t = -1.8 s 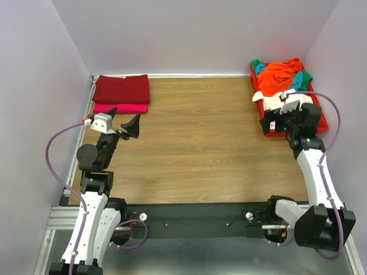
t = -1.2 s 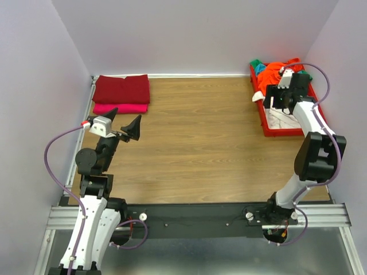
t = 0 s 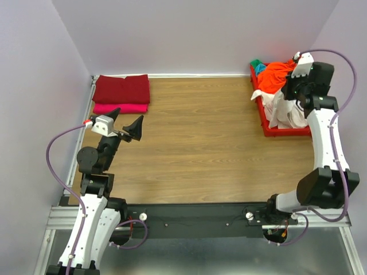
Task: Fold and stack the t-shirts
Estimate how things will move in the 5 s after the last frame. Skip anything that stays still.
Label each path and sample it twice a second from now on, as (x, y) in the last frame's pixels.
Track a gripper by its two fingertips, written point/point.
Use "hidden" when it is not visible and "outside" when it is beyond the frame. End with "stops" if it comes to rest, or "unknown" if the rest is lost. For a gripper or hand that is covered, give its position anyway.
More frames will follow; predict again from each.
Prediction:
white t-shirt: (284, 109) (270, 91) (248, 91) (212, 108) (174, 126) (173, 133) (182, 139) stops
robot's left gripper: (121, 107)/(142, 114) (124, 107)/(144, 114) (126, 107)/(145, 115) (128, 108)/(147, 115) (128, 108)/(147, 116) (126, 108)/(146, 116) (135, 108)/(152, 117) (165, 122)/(178, 137) (167, 131)/(177, 148) (180, 149)/(183, 165) (183, 145)/(185, 154)
robot's right gripper: (282, 88)/(282, 88) (281, 30)/(281, 30) (279, 11)/(279, 11) (203, 42)/(203, 42) (167, 57)/(167, 57) (188, 76)/(188, 76) (227, 132)/(240, 119) (223, 161)/(225, 143) (219, 154)/(222, 139) (214, 147)/(219, 136) (213, 141)/(215, 138)

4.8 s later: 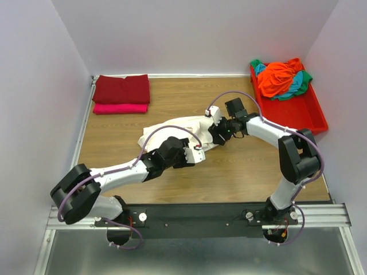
white t-shirt: (182, 139) (183, 132) (185, 124) (187, 116) (191, 135) (182, 136) (162, 117) (161, 115) (189, 147) stops
robot's left gripper: (182, 143)/(185, 157) (184, 146)/(185, 151) (184, 132)/(184, 132) (142, 87)/(142, 87) (132, 103)/(132, 103) (133, 97)/(133, 97) (92, 74)/(92, 74) (183, 109)/(183, 109) (214, 145)/(218, 165) (178, 129)/(190, 143) (171, 152)/(175, 168)
robot's right gripper: (213, 142)/(218, 134) (214, 138)/(214, 138) (218, 120)/(218, 120) (247, 67)/(247, 67) (271, 70)/(271, 70) (259, 70)/(259, 70) (238, 33)/(238, 33) (237, 56)/(237, 56) (235, 112)/(247, 101) (230, 161)/(229, 144) (229, 194)/(221, 179)

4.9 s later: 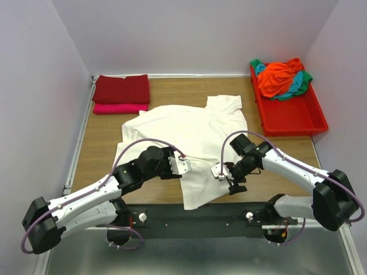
white t-shirt: (189, 147) (189, 147) (188, 145) (188, 121) (181, 111) (159, 164) (160, 166) (163, 170) (167, 167) (186, 152) (199, 141)
robot's left gripper: (172, 151)/(176, 166) (168, 159)/(170, 174) (169, 164)/(169, 164) (158, 128)/(158, 128) (120, 77)/(120, 77) (177, 154)/(177, 154) (174, 150)/(174, 176) (173, 149)/(174, 174) (176, 141)/(179, 164) (192, 147)/(196, 166) (162, 125)/(177, 138)
robot's right gripper: (229, 193)/(221, 178) (229, 188)/(226, 180) (230, 177)/(230, 177) (222, 108)/(222, 108) (260, 44)/(260, 44) (255, 139)/(257, 134) (209, 139)/(213, 133) (187, 132)/(194, 128) (189, 132)/(189, 132) (229, 98)/(229, 98) (230, 98)/(230, 98)

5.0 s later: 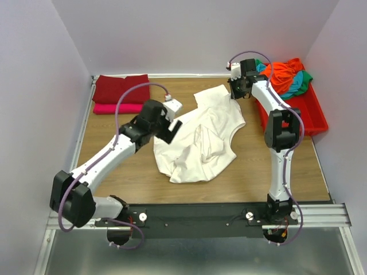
white t-shirt: (200, 140) (200, 140) (200, 140) (200, 142) (198, 151) (201, 154) (201, 153) (201, 151) (202, 150) (204, 148) (206, 139)
robot's left gripper: (159, 122)/(174, 134) (157, 114)/(168, 119) (161, 124)/(164, 126) (162, 120)/(162, 120) (165, 144)/(165, 144) (171, 145)/(171, 145) (171, 144)/(171, 144) (171, 143)/(171, 143) (173, 137)/(173, 137) (180, 123)/(180, 123) (188, 113)/(188, 113)
robot's right gripper: (231, 98)/(231, 98) (229, 101)/(229, 101) (228, 102)/(228, 102) (230, 105)/(230, 105) (241, 142)/(242, 141) (233, 119)/(241, 114) (234, 118)/(241, 115) (234, 112)/(236, 111) (236, 109)/(236, 109) (239, 98)/(239, 98) (239, 92)/(239, 92)

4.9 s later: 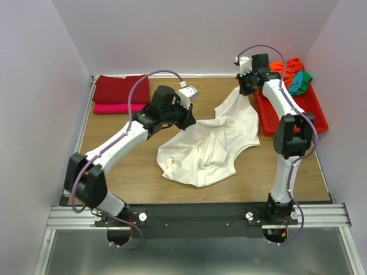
white t-shirt: (210, 144) (192, 118) (219, 106) (209, 138) (205, 148) (205, 148) (205, 148) (205, 148) (210, 134) (210, 109) (201, 92)
robot's left gripper: (195, 122)/(195, 122) (163, 85)/(163, 85) (161, 98)/(161, 98) (216, 184)/(217, 187) (195, 139)/(205, 149) (191, 142)/(196, 155) (196, 150)/(194, 163) (204, 157)/(202, 164) (193, 141)/(193, 141) (123, 86)/(123, 86) (59, 71)/(59, 71)
robot's right gripper: (240, 92)/(240, 92) (250, 54)/(250, 54) (292, 28)/(292, 28) (256, 100)/(256, 100) (256, 106)/(256, 106) (255, 106)/(255, 106) (255, 106)/(255, 106) (255, 107)/(255, 107) (258, 97)/(258, 97) (287, 39)/(287, 39) outside

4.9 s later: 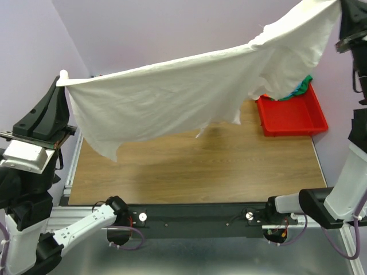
white t-shirt: (195, 85) (227, 121) (204, 138) (186, 142) (182, 133) (180, 117) (183, 117) (189, 132) (191, 146) (185, 146) (183, 144)
robot's left gripper: (61, 75)/(61, 75) (71, 74)/(71, 74) (133, 102)/(133, 102) (116, 108)/(116, 108) (116, 98)/(116, 98) (106, 84)/(106, 84) (72, 60)/(72, 60) (65, 64)/(65, 64) (116, 103)/(116, 103) (113, 105)/(113, 105) (112, 103)/(112, 103)
robot's right gripper: outside outside (246, 57)/(246, 57) (227, 80)/(227, 80) (228, 68)/(228, 68) (238, 49)/(238, 49) outside outside (246, 58)/(246, 58) (227, 85)/(227, 85) (228, 76)/(228, 76)

